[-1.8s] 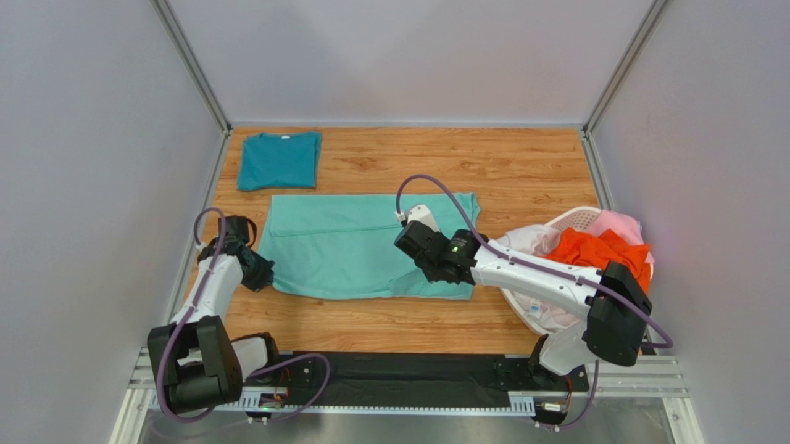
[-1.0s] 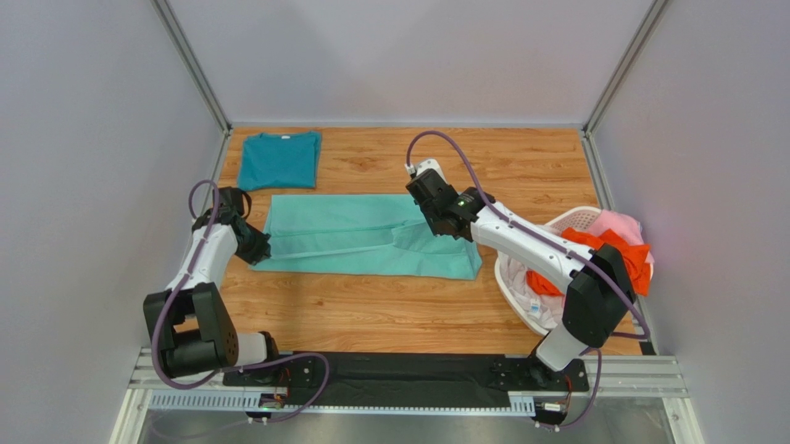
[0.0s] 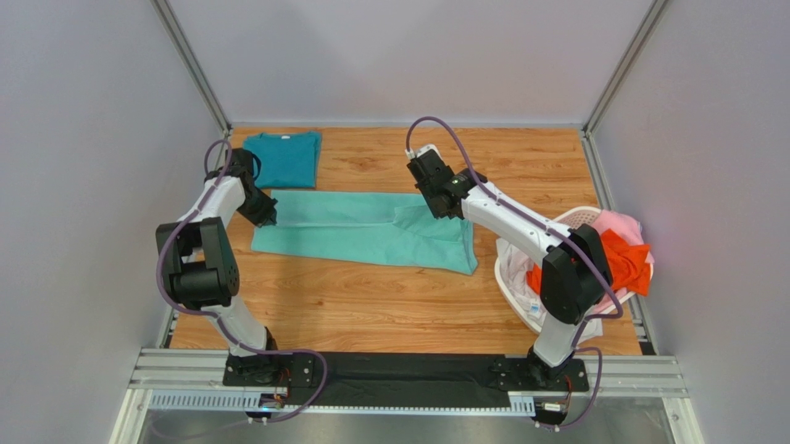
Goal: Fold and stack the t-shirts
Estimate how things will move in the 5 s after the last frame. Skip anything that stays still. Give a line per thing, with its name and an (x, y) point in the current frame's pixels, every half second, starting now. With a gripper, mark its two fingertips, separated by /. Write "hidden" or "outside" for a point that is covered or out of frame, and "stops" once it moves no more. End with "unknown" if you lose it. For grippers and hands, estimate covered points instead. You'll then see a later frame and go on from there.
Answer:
mint green t-shirt: (365, 228) (364, 227) (364, 226) (364, 226) (364, 226) (364, 226) (368, 229) (368, 244) (369, 247) (369, 248) (375, 247)
robot's left gripper: (274, 223)/(274, 223) (274, 227)/(274, 227) (273, 227)/(273, 227) (263, 231)/(286, 209) (285, 224)/(310, 204) (290, 235)/(315, 217) (291, 255)/(317, 238) (310, 295)/(339, 279) (297, 266)/(328, 248) (310, 276)/(343, 268) (322, 285)/(353, 275)
robot's right gripper: (448, 206)/(448, 206) (442, 197)/(442, 197) (438, 192)/(438, 192) (424, 195)/(454, 179) (404, 243)/(435, 235) (409, 245)/(440, 241) (420, 225)/(450, 225) (422, 210)/(452, 210) (428, 210)/(458, 208) (417, 213)/(448, 214) (412, 207)/(442, 209)

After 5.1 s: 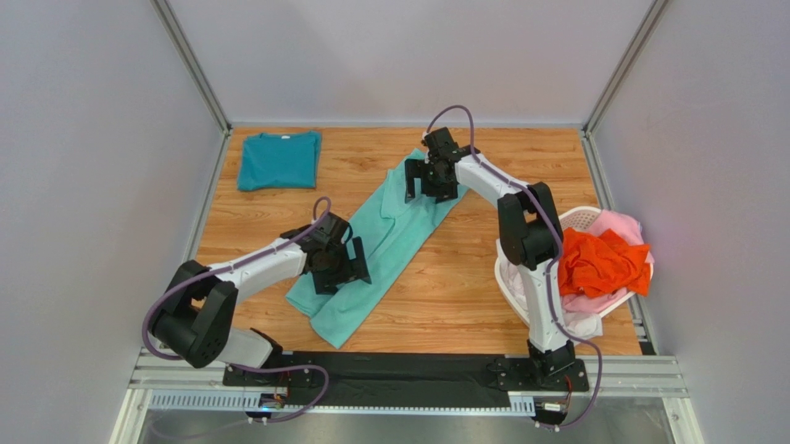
mint green t-shirt: (378, 247) (379, 246) (380, 245) (386, 244) (393, 241) (393, 241) (393, 241) (393, 241) (392, 241) (391, 243) (391, 232)
robot's left gripper: (340, 292)/(370, 282) (365, 304)/(397, 295) (337, 292)/(372, 286) (353, 318)/(385, 315) (379, 319)/(409, 314) (361, 298)/(393, 298) (337, 330)/(361, 330) (342, 328)/(353, 327) (352, 331)/(352, 331) (350, 332)/(350, 332) (358, 304)/(358, 304)
robot's right gripper: (408, 201)/(437, 201) (389, 184)/(416, 181) (387, 179)/(418, 172) (382, 231)/(413, 225) (384, 227)/(415, 221) (405, 214)/(440, 210) (417, 301)/(450, 291) (413, 329)/(445, 314) (423, 341)/(444, 333) (430, 339)/(430, 339) (420, 302)/(420, 302)

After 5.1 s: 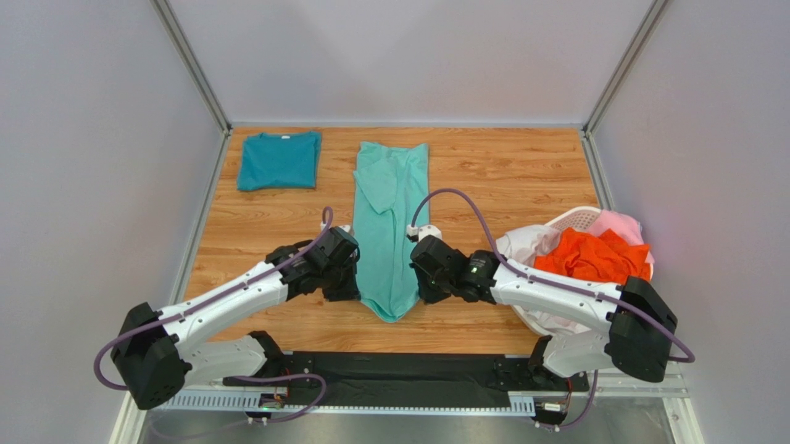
mint green t-shirt: (391, 229) (391, 214) (391, 206) stops
robot's left gripper: (359, 297)/(359, 297) (358, 258)/(358, 258) (357, 230)/(357, 230) (359, 213)/(359, 213) (360, 214)/(360, 214) (350, 218)/(368, 212) (340, 220)/(369, 210) (330, 270)/(360, 260) (329, 263)/(355, 254) (342, 264)/(352, 260) (352, 261)/(352, 261)
robot's right gripper: (421, 294)/(421, 294) (430, 256)/(430, 256) (427, 226)/(427, 226) (427, 210)/(427, 210) (424, 209)/(425, 209) (423, 211)/(430, 211) (412, 206)/(443, 205) (412, 254)/(443, 251) (417, 249)/(448, 250) (423, 252)/(441, 253) (424, 258)/(426, 258)

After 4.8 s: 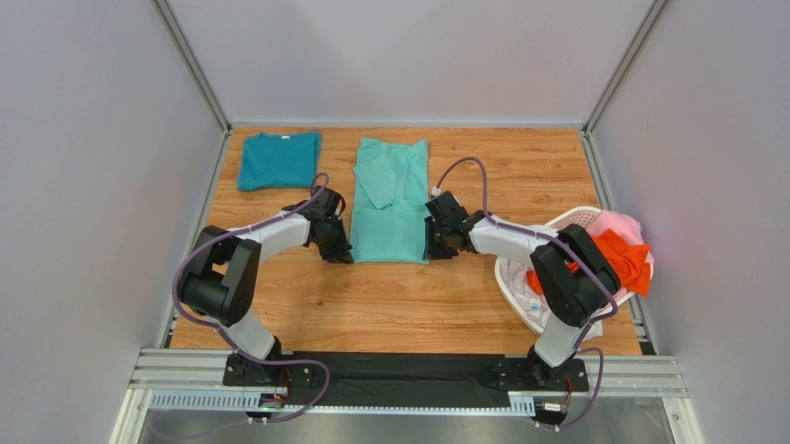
mint green t-shirt: (390, 202) (389, 207) (385, 239) (375, 269) (363, 282) (357, 279) (353, 278) (359, 274) (371, 254) (386, 234) (390, 261)
robot's left gripper: (351, 261)/(352, 261) (352, 267)/(352, 267) (334, 283)/(334, 283) (315, 274)/(315, 274) (307, 267)/(307, 267) (302, 258)/(302, 258) (297, 256)/(297, 256) (310, 244)/(310, 244) (339, 213)/(339, 213) (357, 208)/(357, 208) (347, 262)/(347, 262)
robot's right gripper: (425, 256)/(430, 257) (421, 266)/(421, 266) (416, 297)/(416, 297) (406, 317)/(406, 317) (397, 304)/(397, 304) (383, 308)/(383, 308) (378, 304)/(378, 304) (401, 273)/(401, 273) (419, 244)/(419, 244) (428, 220)/(428, 220) (426, 247)/(426, 247)

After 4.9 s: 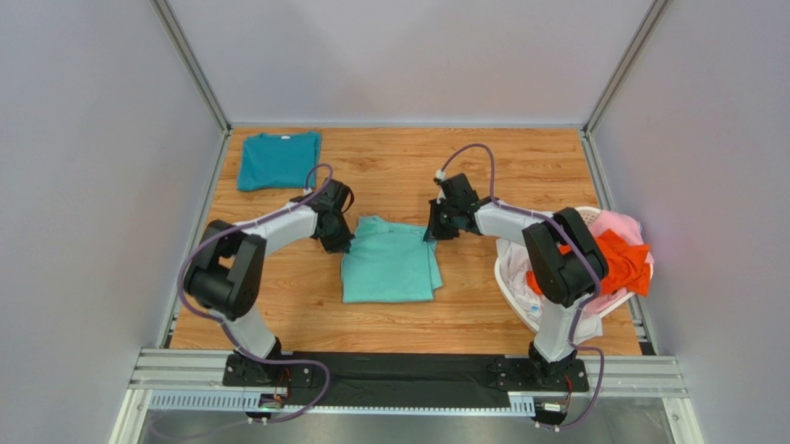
mint green t-shirt: (390, 260) (390, 267) (395, 256) (395, 238) (389, 230) (384, 226) (382, 226) (383, 234) (379, 250) stops
robot's left gripper: (348, 249)/(348, 249) (343, 253)/(343, 253) (374, 214)/(374, 214) (383, 191)/(383, 191) (374, 197)/(376, 197) (347, 179)/(378, 173) (347, 231)/(376, 225) (351, 249)/(379, 241) (332, 269)/(363, 261) (317, 269)/(346, 257) (337, 260)/(344, 258)
robot's right gripper: (426, 237)/(426, 237) (429, 243)/(429, 243) (448, 244)/(448, 244) (445, 235)/(445, 235) (442, 230)/(444, 231) (429, 208)/(461, 209) (376, 245)/(404, 241) (380, 257)/(408, 254) (394, 249)/(424, 242) (395, 256)/(424, 252) (403, 256)/(407, 255)

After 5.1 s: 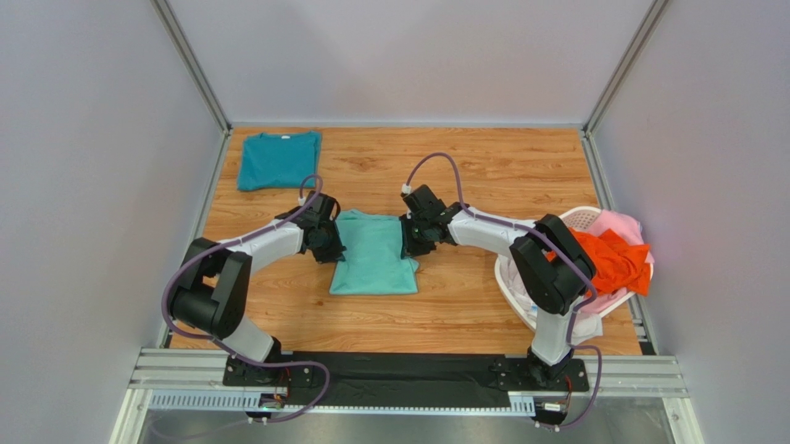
mint green t-shirt: (374, 253) (374, 255) (375, 259) (374, 255) (376, 254) (359, 214) (320, 172) (307, 161) (296, 151) (285, 150) (278, 158)
robot's left gripper: (343, 259)/(343, 259) (346, 257)/(346, 257) (328, 270)/(346, 263) (326, 258)/(348, 251) (351, 248)/(351, 248) (337, 199)/(337, 199) (299, 158)/(299, 158) (290, 146)/(290, 146) (281, 129)/(281, 129) (259, 129)/(259, 129) (239, 161)/(260, 153)
robot's right gripper: (402, 256)/(404, 256) (398, 255)/(402, 255) (400, 258)/(421, 259) (407, 254)/(437, 253) (414, 253)/(445, 251) (426, 246)/(457, 245) stops

